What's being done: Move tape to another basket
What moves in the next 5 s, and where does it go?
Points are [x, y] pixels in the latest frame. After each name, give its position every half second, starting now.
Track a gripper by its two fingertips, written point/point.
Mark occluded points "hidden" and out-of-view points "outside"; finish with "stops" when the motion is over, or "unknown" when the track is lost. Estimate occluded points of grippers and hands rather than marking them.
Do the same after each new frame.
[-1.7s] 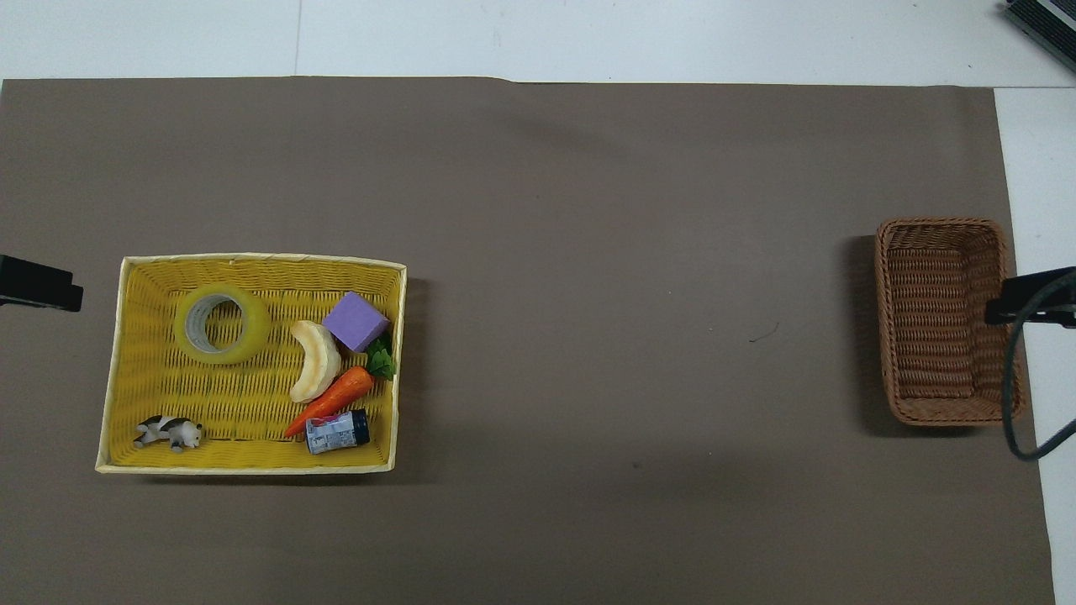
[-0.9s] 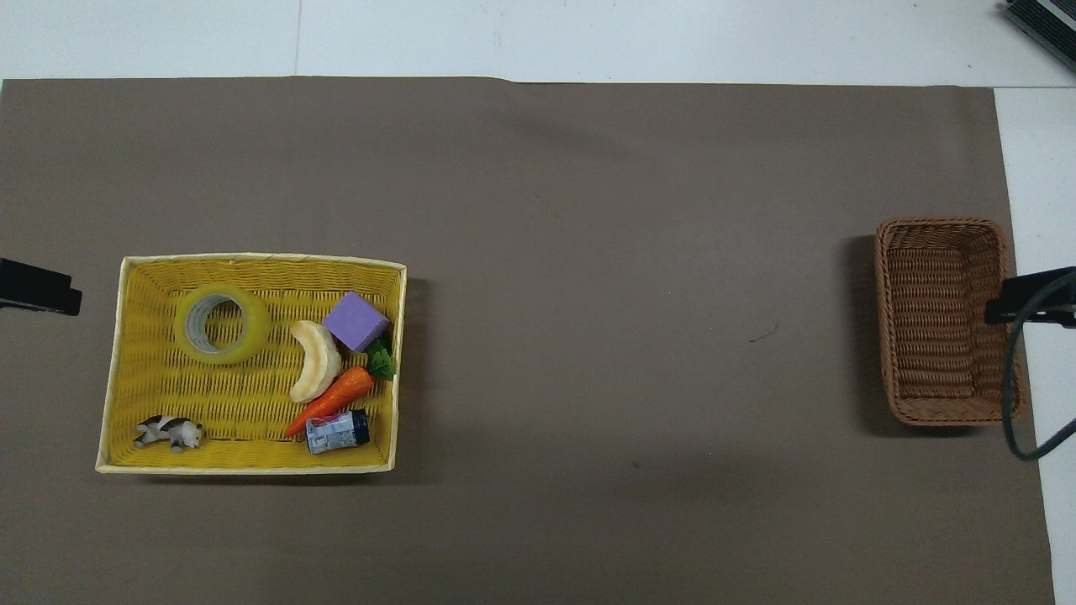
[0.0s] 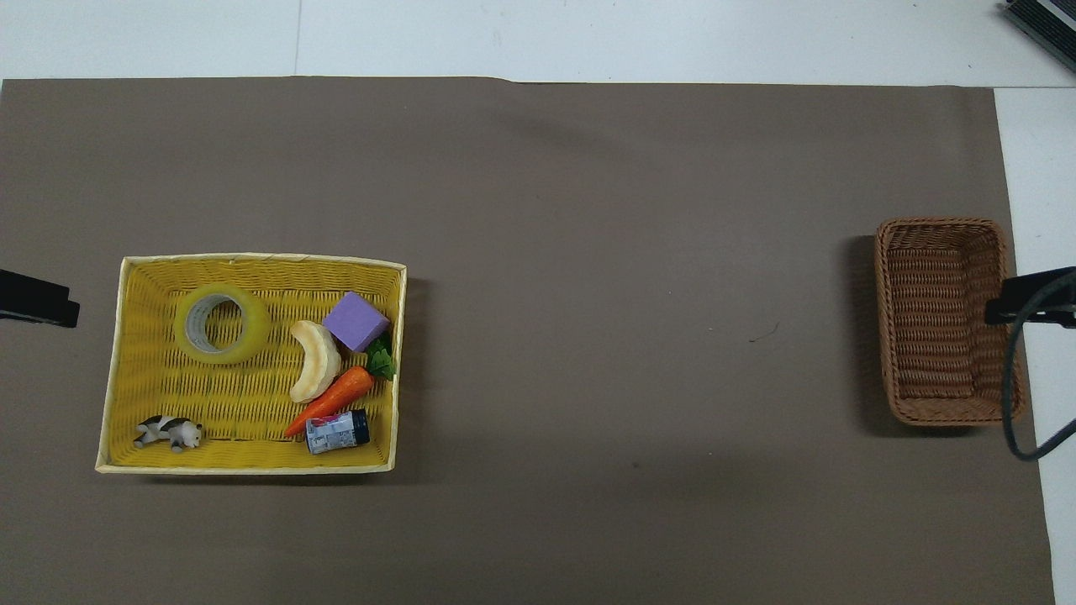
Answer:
yellow tape roll: [222, 323] [222, 323] [222, 323] [222, 323] [222, 323] [222, 323] [219, 328] [207, 339] [189, 333] [284, 319] [412, 322]
robot's left gripper: [62, 313]/outside [55, 321]/outside [66, 323]/outside [125, 318]/[41, 314] [165, 323]/[94, 321] [204, 328]/[153, 326] [195, 340]/[180, 339] [168, 337]/[153, 337] [175, 326]/[158, 326] [286, 322]/[269, 324] [409, 336]/[391, 340]

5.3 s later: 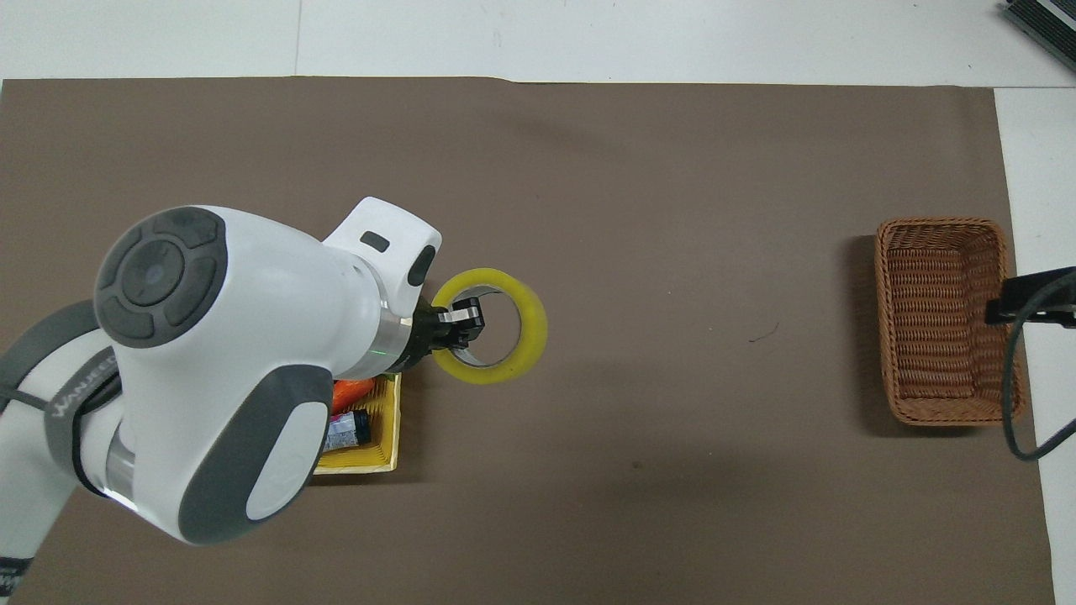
yellow tape roll: [488, 326] [547, 338] [569, 339] [570, 339] [570, 340] [570, 341] [581, 338] [636, 330] [723, 317] [895, 323] [1000, 334]
robot's left gripper: [452, 333]/[434, 339] [535, 347]/[517, 354] [537, 348]/[519, 354] [537, 348]/[519, 355] [538, 348]/[520, 355] [539, 349]/[521, 356] [550, 350]/[531, 357] [577, 328]/[528, 348] [497, 301]/[422, 343] [349, 250]/[285, 305] [183, 258]/[100, 283]
robot's right gripper: outside/[993, 312] outside/[993, 312] [1073, 322]/[976, 305] [870, 287]/[787, 292] [708, 284]/[641, 284] [663, 304]/[600, 303] [648, 318]/[591, 325] [626, 325]/[615, 326] [681, 317]/[680, 317] [949, 328]/[948, 328] [973, 314]/[972, 314]

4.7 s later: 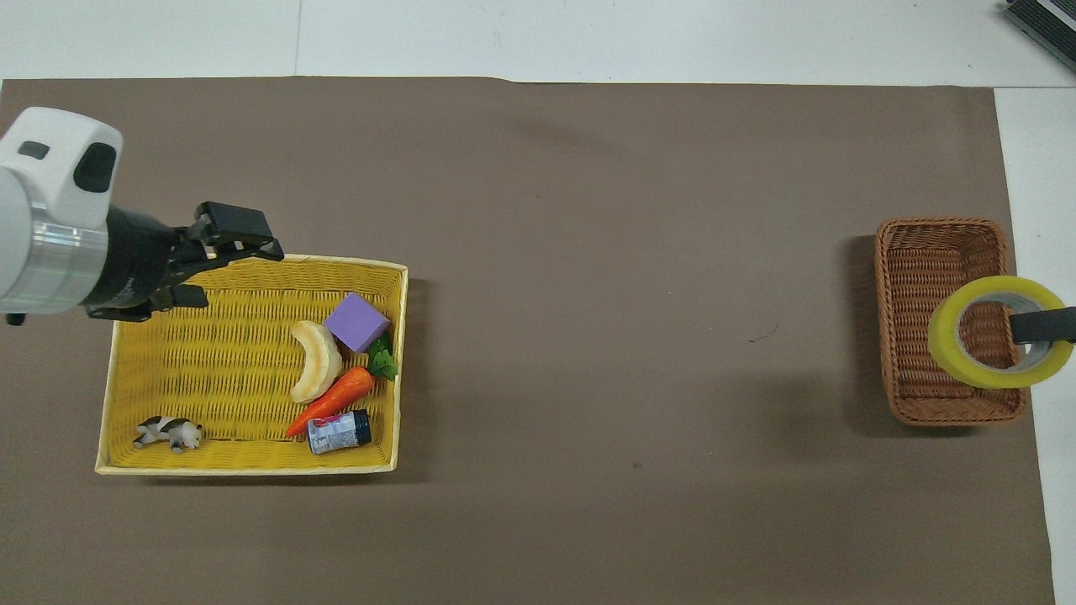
yellow tape roll: [1000, 331] [1000, 336] [998, 341] [973, 341] [966, 336] [961, 330] [970, 323] stops
robot's left gripper: [274, 248]/[205, 292] [139, 273]/[42, 283] [107, 265]/[4, 270] [106, 261]/[3, 266] [106, 261]/[3, 266] [136, 264]/[34, 265] [143, 263]/[42, 263] [101, 257]/outside [86, 257]/outside stops
robot's right gripper: [995, 335]/[994, 335] [962, 319]/[961, 318] [1000, 342]/[999, 342] [976, 341]/[974, 341] [979, 333]/[964, 333] [995, 315]/[966, 314] [1037, 242]/[996, 247] [1037, 187]/[959, 198] [1007, 243]/[917, 231] [1060, 336]/[963, 322] outside/[1001, 286]

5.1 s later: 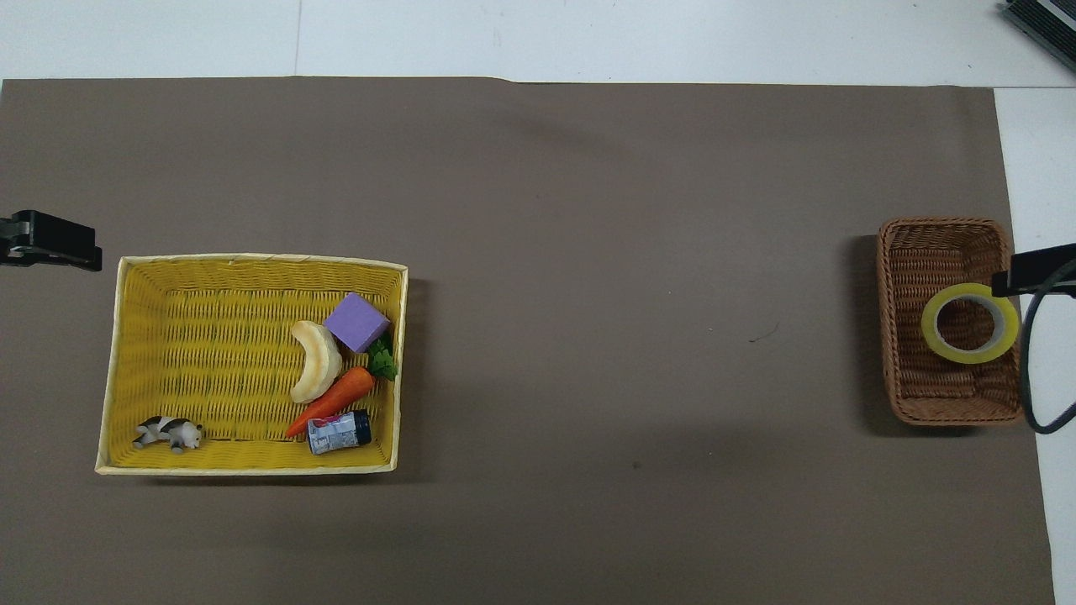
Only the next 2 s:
robot's right gripper: outside/[999, 284] outside/[992, 287] [1074, 300]/[978, 291] stops

